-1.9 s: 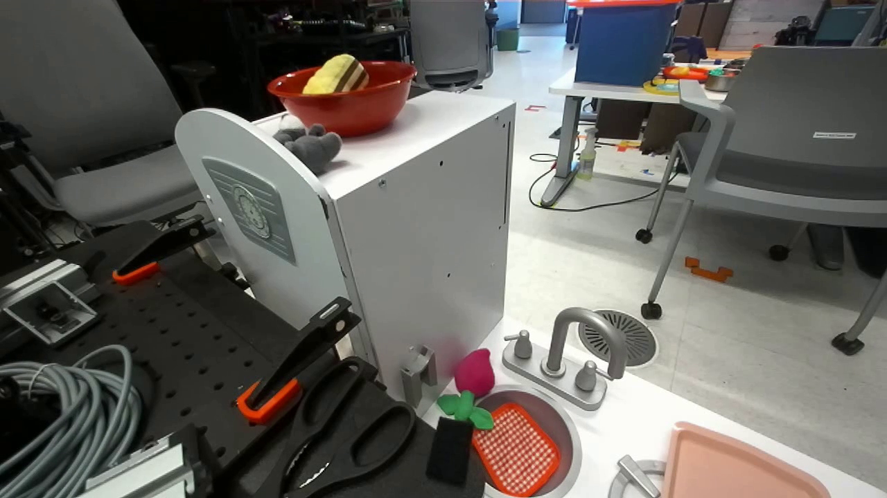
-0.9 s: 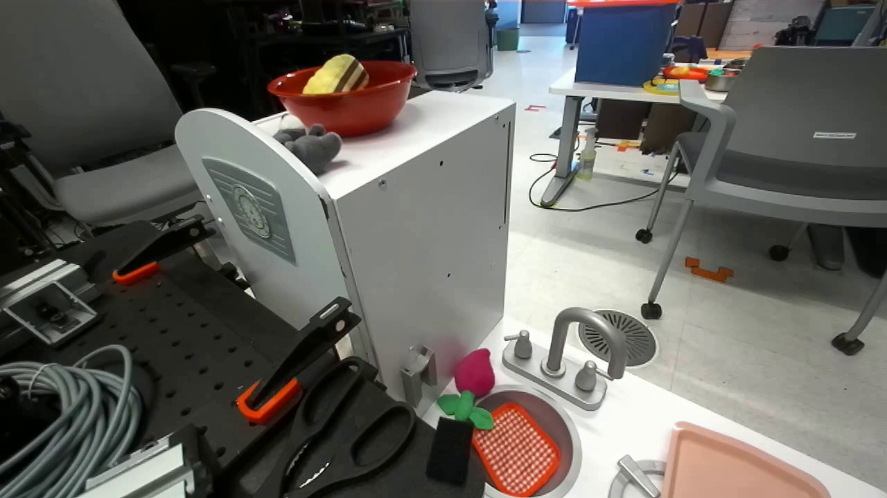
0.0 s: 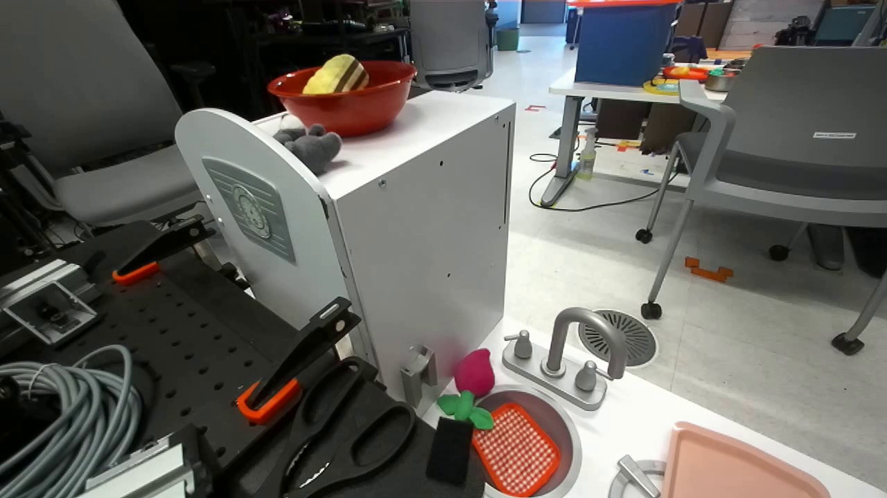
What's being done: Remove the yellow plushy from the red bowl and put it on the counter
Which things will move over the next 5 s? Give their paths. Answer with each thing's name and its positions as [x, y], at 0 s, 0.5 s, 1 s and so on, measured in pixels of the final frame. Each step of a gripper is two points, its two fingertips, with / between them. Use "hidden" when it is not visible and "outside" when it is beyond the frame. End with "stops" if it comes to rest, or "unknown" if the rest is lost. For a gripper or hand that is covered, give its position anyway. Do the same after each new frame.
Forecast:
robot gripper: [313, 28]/[377, 19] [317, 33]/[381, 25] [320, 37]/[384, 29] [323, 42]/[387, 35] [324, 47]/[387, 41] [322, 48]/[384, 43] [320, 49]/[382, 44] [318, 50]/[381, 45] [317, 51]/[380, 46] [313, 52]/[373, 47] [311, 53]/[367, 49]

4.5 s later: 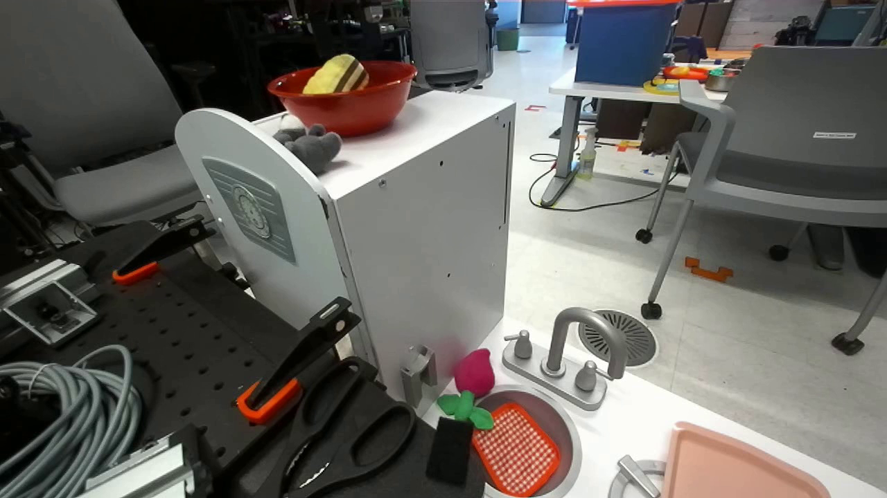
robot gripper: [313, 53]/[373, 47] [310, 53]/[367, 49] [308, 54]/[360, 51] [309, 56]/[357, 55] [312, 59]/[354, 59] [320, 63]/[349, 68] [315, 61]/[351, 64] [307, 50]/[355, 52] [305, 46]/[355, 48] [307, 51]/[349, 55] [312, 57]/[340, 65]

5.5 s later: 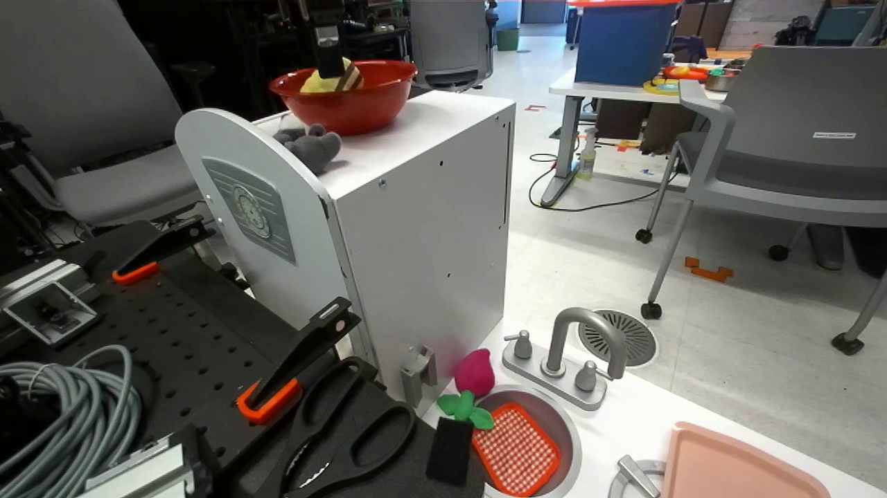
robot gripper: [317, 64]/[331, 76] [320, 64]/[336, 76] [322, 65]/[341, 75] [318, 63]/[347, 70] [314, 62]/[352, 65] [314, 62]/[359, 64] [321, 66]/[369, 68] [328, 71]/[378, 72] [328, 69]/[380, 70] [326, 64]/[379, 64] [324, 59]/[378, 58]

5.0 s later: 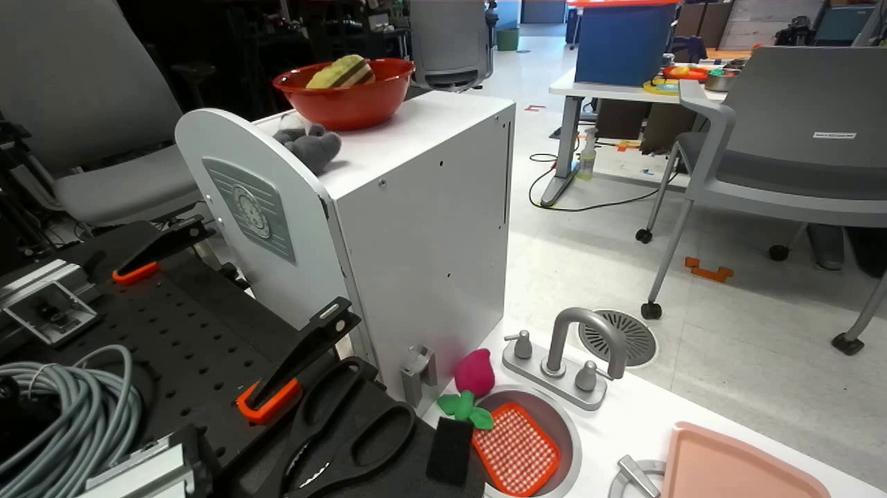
robot gripper: [324, 59]/[378, 58] [334, 65]/[369, 62] [344, 70]/[360, 65] [342, 71]/[360, 68] [328, 65]/[369, 63] [321, 59]/[375, 57] [317, 57]/[372, 55] [313, 55]/[368, 52] [312, 54]/[367, 51] [319, 60]/[366, 57] [327, 66]/[364, 64]

